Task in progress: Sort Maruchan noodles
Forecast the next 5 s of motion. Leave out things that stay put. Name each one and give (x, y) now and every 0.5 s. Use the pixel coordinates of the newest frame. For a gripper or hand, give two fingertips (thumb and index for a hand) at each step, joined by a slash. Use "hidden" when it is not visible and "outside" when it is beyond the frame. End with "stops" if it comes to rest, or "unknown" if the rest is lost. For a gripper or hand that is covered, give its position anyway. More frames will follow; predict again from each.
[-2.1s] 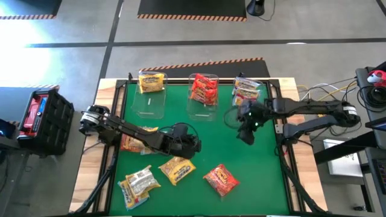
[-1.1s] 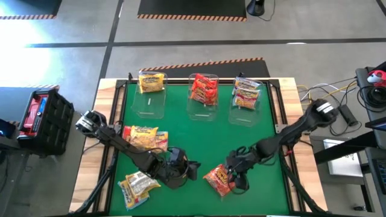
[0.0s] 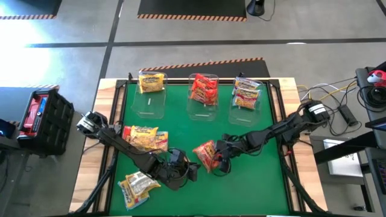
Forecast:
red noodle packet: (207, 156) (209, 154) (209, 154) (209, 153) (207, 153) (206, 152) (209, 150) (211, 149) (214, 147) (218, 148) (219, 148)
robot's left gripper: (198, 164)/(200, 165) (208, 164)/(211, 165) (209, 161)/(212, 161) (204, 162)/(207, 162) (201, 166)/(203, 166) (198, 167)/(199, 167) (206, 160)/(207, 160) (204, 154)/(206, 154) (200, 151)/(201, 152) (210, 151)/(211, 152) (210, 144)/(211, 145)
robot's right gripper: (214, 160)/(215, 154) (215, 157)/(216, 152) (223, 152)/(225, 147) (224, 152)/(226, 147) (224, 149)/(226, 145) (218, 155)/(221, 150) (218, 148)/(222, 143) (219, 146)/(223, 141) (221, 147)/(226, 140) (230, 147)/(235, 139) (227, 144)/(232, 137)

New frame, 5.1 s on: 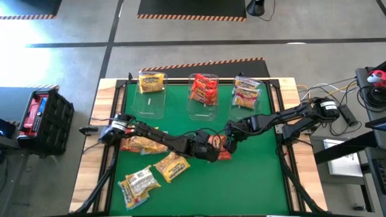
robot's left gripper: (210, 144)/(211, 145) (208, 146)/(209, 147) (203, 147)/(204, 147) (202, 143)/(203, 144) (202, 143)/(203, 143) (202, 142)/(203, 143) (202, 142)/(203, 143) (205, 142)/(206, 143) (205, 142)/(206, 143) (204, 138)/(206, 138) (199, 136)/(200, 137)
robot's right gripper: (227, 143)/(232, 136) (228, 144)/(233, 137) (232, 147)/(237, 139) (220, 145)/(224, 139) (217, 144)/(221, 140) (215, 143)/(218, 140) (213, 143)/(217, 141) (214, 141)/(219, 140) (214, 139)/(218, 138) (217, 139)/(221, 138) (218, 140)/(221, 139)

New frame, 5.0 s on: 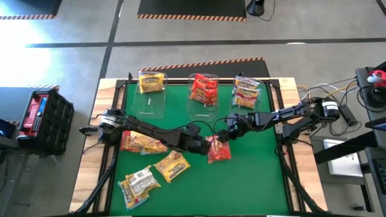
red noodle packet: (218, 149) (218, 149) (217, 149) (214, 140) (209, 124) (203, 108) (206, 104) (208, 100) (208, 100) (207, 103) (207, 103)
robot's left gripper: (199, 136)/(200, 137) (184, 130)/(185, 130) (180, 122)/(181, 122) (177, 120)/(178, 121) (172, 118)/(174, 118) (171, 117)/(173, 118) (170, 116)/(171, 116) (170, 116)/(171, 116) (170, 116)/(171, 116) (169, 116)/(171, 116) (169, 122)/(171, 123)
robot's right gripper: (218, 140)/(221, 139) (217, 139)/(220, 139) (216, 139)/(218, 138) (214, 138)/(215, 137) (208, 128)/(209, 127) (206, 99)/(207, 98) (209, 88)/(211, 85) (208, 90)/(209, 87) (206, 95)/(207, 91) (205, 91)/(207, 84) (204, 97)/(206, 92)

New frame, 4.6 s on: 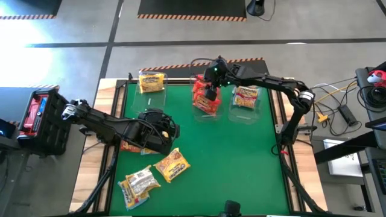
yellow noodle packet: (172, 166) (172, 166) (172, 166) (172, 166) (172, 165) (176, 164) (186, 162) (192, 160) (188, 159) (189, 159) (196, 160)
human hand: outside outside outside outside outside (62, 104)/(68, 108) (92, 56)/(96, 61) (122, 25)/(123, 30) (151, 48)/(147, 54) (207, 30)/(203, 37) (283, 20)/(279, 27)
robot's left gripper: (169, 116)/(171, 116) (169, 124)/(171, 125) (168, 148)/(170, 149) (166, 175)/(167, 175) (168, 171)/(170, 171) (176, 170)/(177, 170) (196, 163)/(197, 164) (180, 168)/(180, 169) (169, 165)/(170, 167) (161, 158)/(162, 160) (160, 155)/(161, 156)
robot's right gripper: (204, 87)/(206, 81) (204, 103)/(206, 98) (203, 128)/(204, 123) (211, 155)/(211, 150) (216, 168)/(216, 162) (214, 165)/(215, 159) (212, 161)/(214, 155) (201, 163)/(205, 160) (192, 164)/(196, 163) (197, 161)/(200, 157) (197, 160)/(199, 155)

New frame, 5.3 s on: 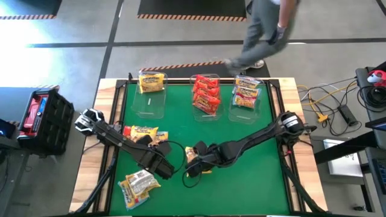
yellow noodle packet: (198, 160) (198, 160) (199, 153) (199, 147) stops
robot's left gripper: (157, 153)/(158, 154) (152, 151)/(153, 152) (152, 151)/(153, 152) (163, 158)/(164, 159) (181, 165)/(182, 166) (189, 166)/(189, 167) (191, 162)/(191, 163) (194, 150)/(195, 150) (193, 142)/(194, 143) stops
robot's right gripper: (192, 162)/(196, 159) (195, 162)/(199, 160) (201, 157)/(202, 153) (200, 151)/(201, 146) (205, 158)/(209, 155) (207, 157)/(211, 155) (209, 151)/(212, 150) (210, 148)/(213, 147) (210, 143)/(213, 143) (206, 145)/(209, 145) (210, 149)/(213, 150)

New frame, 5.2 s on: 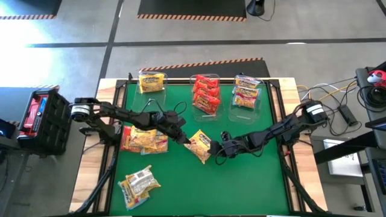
yellow noodle packet: (200, 146) (201, 146) (202, 146) (203, 146) (203, 148) (204, 148) (205, 149) (205, 148) (205, 147) (204, 144) (203, 138)
robot's left gripper: (190, 143)/(190, 143) (189, 143)/(190, 143) (189, 142)/(190, 144) (186, 136)/(190, 139) (190, 136)/(194, 139) (195, 140)/(199, 142) (199, 142)/(202, 145) (200, 144)/(203, 146) (202, 145)/(204, 146) (201, 144)/(203, 145) (194, 126)/(196, 127)
robot's right gripper: (208, 151)/(211, 152) (209, 151)/(212, 152) (211, 152)/(215, 152) (213, 154)/(217, 154) (215, 156)/(219, 155) (218, 156)/(221, 156) (218, 156)/(222, 156) (217, 150)/(220, 149) (215, 150)/(218, 149) (221, 145)/(224, 143) (224, 145)/(227, 143)

